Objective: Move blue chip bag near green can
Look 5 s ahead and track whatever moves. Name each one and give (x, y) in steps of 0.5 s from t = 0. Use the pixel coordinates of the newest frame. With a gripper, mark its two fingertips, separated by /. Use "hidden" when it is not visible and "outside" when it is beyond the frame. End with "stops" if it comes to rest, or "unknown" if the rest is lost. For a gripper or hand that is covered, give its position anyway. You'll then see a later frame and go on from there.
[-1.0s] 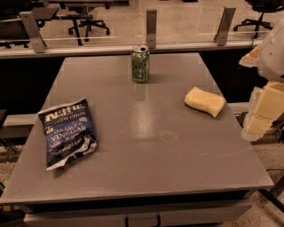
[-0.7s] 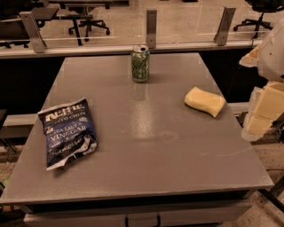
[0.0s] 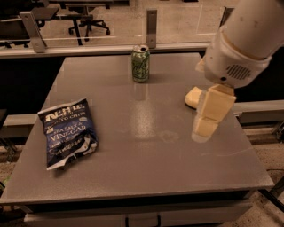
blue chip bag: (68, 133) (68, 133) (68, 133) (68, 133) (68, 133) (68, 133) (68, 133) (68, 132) (70, 132) (87, 119) (108, 106)
robot gripper: (199, 139)/(198, 68) (160, 142)/(165, 73) (120, 145)/(132, 78) (97, 151)/(111, 85) (74, 157)/(90, 92) (67, 160)/(86, 101) (68, 159)/(87, 110) (73, 155)/(87, 120) (81, 145)/(87, 130) (98, 127)/(101, 118) (118, 113)/(121, 106)

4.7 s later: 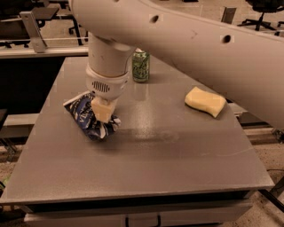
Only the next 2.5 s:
blue chip bag: (92, 115) (116, 102) (134, 93) (144, 88) (147, 88) (148, 91)
robot gripper: (103, 121)/(106, 114) (126, 109)/(129, 102) (144, 101)/(146, 94) (153, 95)/(156, 89) (154, 95)/(161, 85) (151, 99)/(163, 81)

